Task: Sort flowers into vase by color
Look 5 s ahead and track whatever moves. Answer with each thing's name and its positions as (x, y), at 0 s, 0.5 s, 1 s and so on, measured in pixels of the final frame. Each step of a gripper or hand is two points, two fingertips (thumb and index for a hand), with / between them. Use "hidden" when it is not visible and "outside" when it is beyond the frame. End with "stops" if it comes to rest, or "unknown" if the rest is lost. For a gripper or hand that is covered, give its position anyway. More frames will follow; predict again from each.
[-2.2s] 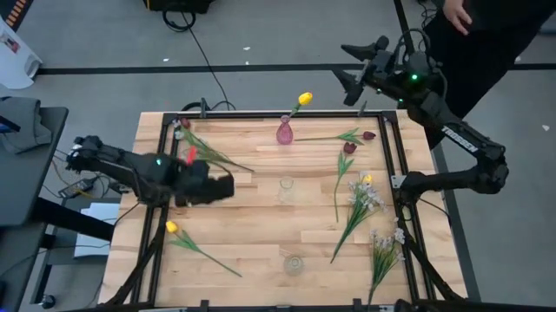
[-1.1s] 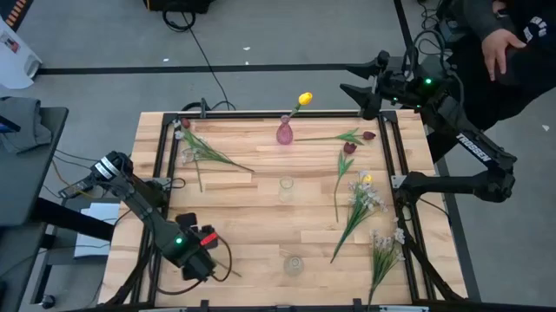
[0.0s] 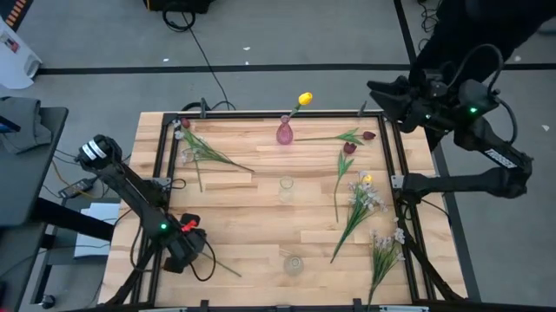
yellow tulip: (198, 247) (200, 246) (205, 241) (228, 234) (251, 226) (272, 177) (289, 157) (295, 159) (297, 163) (296, 166) (297, 170)
hand on the left: outside outside outside outside outside outside outside (554, 12)/(553, 37) outside (452, 2)/(450, 13) (457, 2)/(460, 16)
robot's left gripper: (193, 243)/(189, 254) (194, 241)/(193, 245) (200, 242)/(200, 242) (212, 248)/(212, 248) (249, 231)/(249, 231) (270, 147)/(270, 147) (294, 148)/(294, 148) (295, 145)/(295, 145) (297, 156)/(297, 155) stops
robot's right gripper: (370, 93)/(367, 83) (364, 92)/(362, 84) (359, 96)/(357, 86) (351, 114)/(350, 102) (346, 134)/(346, 114) (340, 109)/(349, 89) (318, 120)/(322, 104) (307, 147)/(310, 131) (299, 150)/(302, 135) (299, 152)/(301, 143) (297, 160)/(297, 157)

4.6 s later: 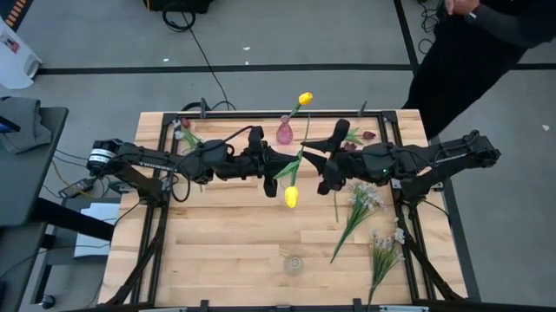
yellow tulip: (296, 166) (297, 171) (298, 165) (300, 161) (335, 117) (353, 98) (339, 75) (301, 72) (296, 69) (289, 76) (296, 64)
hand on the left: (452, 2)/(450, 13) (458, 3)/(462, 17) (460, 7)/(452, 22) (440, 39)/(429, 52) (414, 19)/(402, 30) (403, 7)/(391, 19) (400, 1)/(391, 8) (401, 1)/(394, 9) (431, 12)/(417, 24) (502, 38)/(499, 56) (515, 80)/(515, 98)
hand on the right: (457, 0)/(449, 6) (465, 1)/(453, 9) (461, 12)/(447, 23) (437, 47)/(426, 53) (412, 24)/(401, 32) (402, 12)/(391, 21) (402, 3)/(390, 9) (405, 2)/(393, 7) (440, 19)/(433, 29) (515, 66)/(511, 78) (531, 102)/(526, 113)
robot's left gripper: (298, 158)/(298, 158) (298, 157)/(297, 157) (297, 155)/(296, 151) (294, 159)/(290, 145) (292, 159)/(292, 148) (261, 140)/(269, 139) (236, 141)/(243, 151) (240, 142)/(246, 155) (243, 134)/(251, 147) stops
robot's right gripper: (300, 153)/(301, 145) (297, 159)/(297, 158) (298, 157)/(298, 156) (308, 148)/(308, 147) (337, 114)/(337, 114) (350, 101)/(350, 101) (329, 79)/(329, 79) (296, 77)/(296, 77) (293, 75)/(294, 74) (288, 85)/(288, 84) (288, 83)/(288, 83)

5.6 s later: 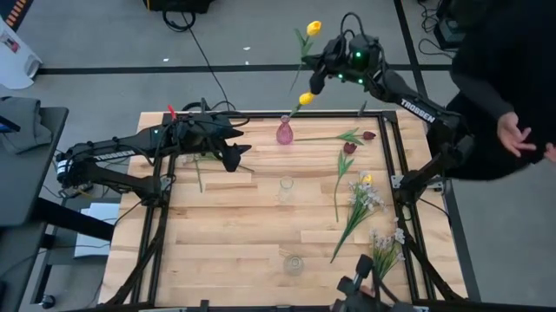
yellow tulip: (304, 50) (296, 63) (293, 68) (292, 73) (288, 80) (287, 81) (287, 83) (286, 87) (284, 93) (282, 99) (280, 100)
robot's right gripper: (302, 59)/(302, 59) (295, 75)/(295, 75) (291, 79)/(292, 79) (292, 82)/(292, 82) (288, 85)/(288, 85) (288, 85)/(288, 85) (287, 87)/(288, 85) (286, 89)/(286, 87) (285, 92)/(286, 89) (285, 93)/(286, 88) (293, 68)/(294, 63)

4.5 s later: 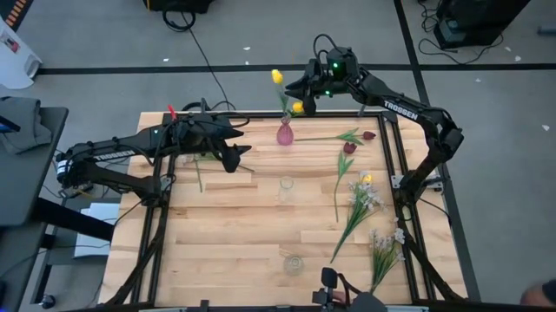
hand on the right: outside outside outside outside outside (447, 127)/(446, 135) (427, 103)/(427, 111) (395, 69)/(398, 78) (368, 46)/(371, 55) (342, 24)/(344, 32) (328, 32)/(331, 40)
robot's left gripper: (243, 134)/(251, 147) (240, 138)/(248, 146) (235, 149)/(245, 153) (218, 154)/(231, 156) (229, 160)/(242, 158) (250, 151)/(259, 155) (209, 144)/(220, 153) (207, 142)/(215, 150) (228, 147)/(232, 146) (228, 154)/(233, 153) (229, 153)/(234, 151)
robot's right gripper: (285, 93)/(286, 88) (293, 68)/(294, 63) (327, 59)/(330, 55) (351, 110)/(353, 106) (354, 146)/(358, 145) (336, 146)/(340, 148) (322, 130)/(326, 132) (329, 131)/(332, 132) (339, 150)/(343, 153) (342, 153)/(347, 155) (342, 161)/(348, 162)

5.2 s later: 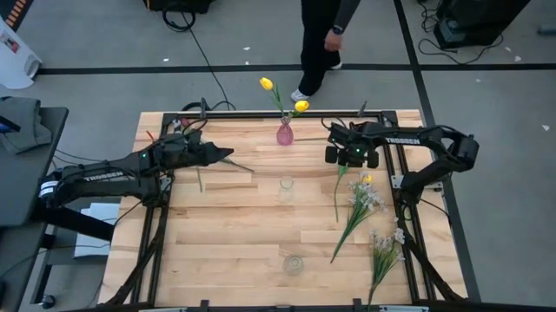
dark red tulip: (341, 176) (341, 176) (341, 176) (342, 176) (341, 172) (333, 161) (337, 136) (342, 109) (327, 124) (314, 133) (308, 134)
hand on the left: outside outside outside outside outside outside outside outside outside (235, 59)/(223, 80) (263, 9)/(249, 14)
hand on the right: (326, 43)/(329, 51) (336, 41)/(337, 49) (327, 32)/(329, 41) (317, 19)/(319, 30) (337, 24)/(339, 35) (356, 45)/(358, 55) (361, 60)/(361, 70) (367, 65)/(365, 75) (361, 67)/(365, 75) (350, 60)/(354, 68) (357, 70)/(361, 80)
robot's right gripper: (342, 166)/(348, 167) (338, 173)/(346, 174) (338, 171)/(348, 172) (339, 173)/(347, 174) (342, 174)/(343, 174) (330, 158)/(330, 158) (334, 133)/(334, 133) (342, 108)/(342, 108) (323, 128)/(323, 128) (311, 135)/(311, 135) (306, 137)/(306, 136)

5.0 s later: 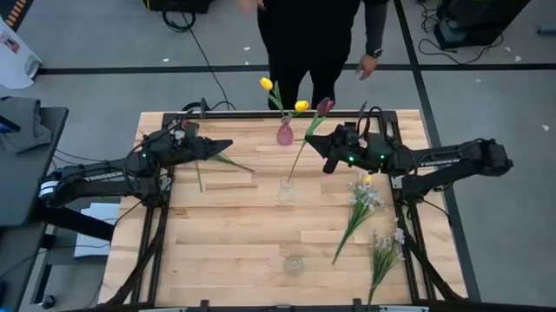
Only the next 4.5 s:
dark red tulip: (308, 134) (300, 144) (291, 154) (286, 157) (281, 159) stops
hand on the left: (263, 9)/(249, 14) outside (224, 14)/(204, 22) (216, 21)/(199, 30) (208, 28)/(194, 38) (200, 35)/(189, 47) (266, 52)/(263, 56) (282, 50)/(279, 55) (299, 48)/(295, 54) (306, 47)/(300, 52)
hand on the right: (357, 70)/(361, 80) (381, 68)/(383, 76) (376, 71)/(379, 81) (368, 70)/(371, 80) (359, 70)/(363, 79) (351, 69)/(354, 78) (358, 67)/(362, 74) (367, 68)/(371, 75) (377, 69)/(379, 77) (386, 71)/(388, 80)
robot's left gripper: (233, 142)/(233, 141) (233, 141)/(233, 140) (233, 141)/(233, 140) (233, 140)/(233, 140) (233, 140)/(233, 140) (233, 140)/(233, 140) (234, 144)/(234, 145) (233, 151)/(235, 152) (221, 168)/(228, 170) (197, 169)/(209, 165)
robot's right gripper: (306, 137)/(306, 136) (297, 147)/(297, 146) (288, 159)/(289, 159) (287, 160)/(287, 160) (285, 166)/(287, 161) (286, 168)/(289, 159) (311, 158)/(312, 152) (326, 195)/(332, 198) (333, 198)/(340, 201) (331, 168)/(336, 172)

